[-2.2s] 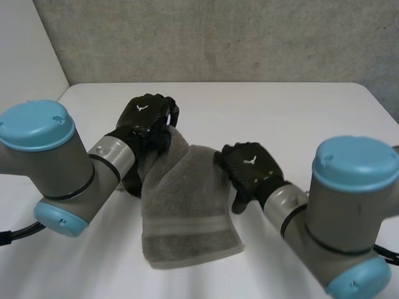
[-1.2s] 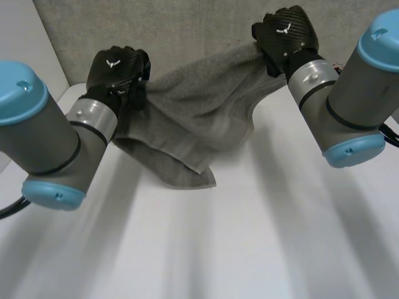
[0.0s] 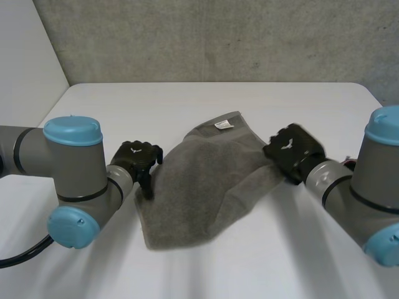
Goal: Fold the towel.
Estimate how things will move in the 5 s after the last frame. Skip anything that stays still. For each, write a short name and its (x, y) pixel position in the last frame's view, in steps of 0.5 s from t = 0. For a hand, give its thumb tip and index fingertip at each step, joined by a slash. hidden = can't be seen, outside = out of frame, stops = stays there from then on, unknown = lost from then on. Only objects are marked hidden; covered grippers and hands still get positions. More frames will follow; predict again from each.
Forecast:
gray towel: (203, 181) (206, 186) (216, 181) (218, 186) (218, 194) (218, 201) (224, 174) (231, 138) (210, 154) (183, 182) (178, 189)
left hand: (149, 196)/(160, 162) (153, 191)/(160, 173) (151, 185)/(158, 173) (152, 176)/(158, 163) (154, 166)/(160, 151) (156, 156)/(162, 139) (147, 141)/(154, 120) (136, 125)/(144, 98) (120, 136)/(125, 113) (101, 155)/(104, 137) (99, 159)/(100, 143)
right hand: (284, 173)/(267, 153) (277, 202)/(244, 163) (252, 211)/(233, 187) (250, 201)/(233, 183) (253, 187)/(236, 172) (256, 172)/(238, 160) (270, 132)/(250, 119) (287, 84)/(265, 70) (287, 123)/(262, 98) (283, 184)/(255, 146) (267, 218)/(238, 182)

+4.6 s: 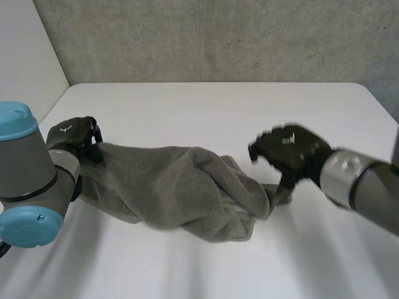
gray towel: (178, 188) (178, 189) (177, 188) (174, 179) (177, 152) (189, 107) (188, 117) (196, 146) (199, 164) (195, 169) (195, 169)
left hand: (98, 158)/(100, 142) (99, 160)/(100, 143) (99, 159)/(101, 143) (98, 152)/(99, 135) (85, 123)/(87, 102) (86, 68)/(89, 46) (108, 106)/(111, 88) (117, 169)/(126, 148) (108, 214)/(127, 181) (91, 230)/(114, 185) (86, 225)/(107, 180)
right hand: (282, 196)/(253, 156) (263, 223)/(234, 188) (249, 237)/(221, 207) (251, 195)/(229, 168) (277, 128)/(260, 106) (301, 47)/(288, 27) (274, 100)/(261, 81) (298, 155)/(284, 136) (315, 173)/(301, 154) (311, 181)/(296, 162) (309, 183)/(294, 164)

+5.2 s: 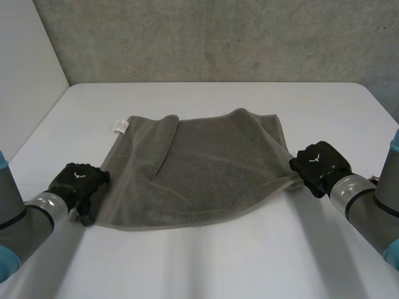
gray towel: (195, 169) (195, 169) (201, 159) (208, 146) (205, 151) (202, 155) (201, 158) (203, 158) (206, 158) (208, 159) (237, 162)
left hand: (87, 222)/(107, 179) (91, 211)/(106, 183) (84, 186)/(96, 167) (74, 160)/(85, 136) (88, 158)/(98, 127) (102, 157)/(110, 118) (109, 163)/(117, 121) (105, 182)/(116, 145) (103, 180)/(113, 154) (103, 179)/(113, 156) (97, 168)/(108, 126)
right hand: (309, 183)/(294, 165) (309, 183)/(294, 165) (324, 160)/(308, 138) (339, 126)/(324, 100) (322, 130)/(308, 104) (306, 134)/(293, 108) (303, 146)/(290, 119) (321, 173)/(307, 140) (326, 168)/(318, 147) (329, 170)/(321, 150) (338, 137)/(329, 115)

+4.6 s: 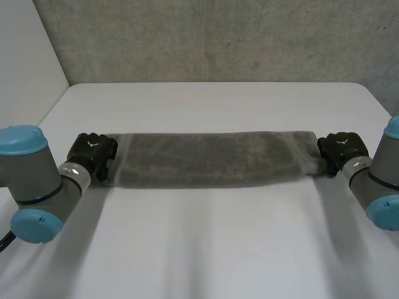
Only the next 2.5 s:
gray towel: (208, 159) (244, 163) (258, 165) (241, 164) (224, 163) (213, 162)
left hand: (103, 179)/(113, 156) (95, 166)/(107, 119) (98, 157)/(109, 96) (114, 155)/(126, 94) (131, 153)/(142, 92) (141, 151)/(152, 90)
right hand: (330, 171)/(322, 151) (340, 128)/(331, 106) (329, 110)/(320, 86) (288, 127)/(276, 103) (246, 145)/(232, 120) (221, 156)/(205, 130)

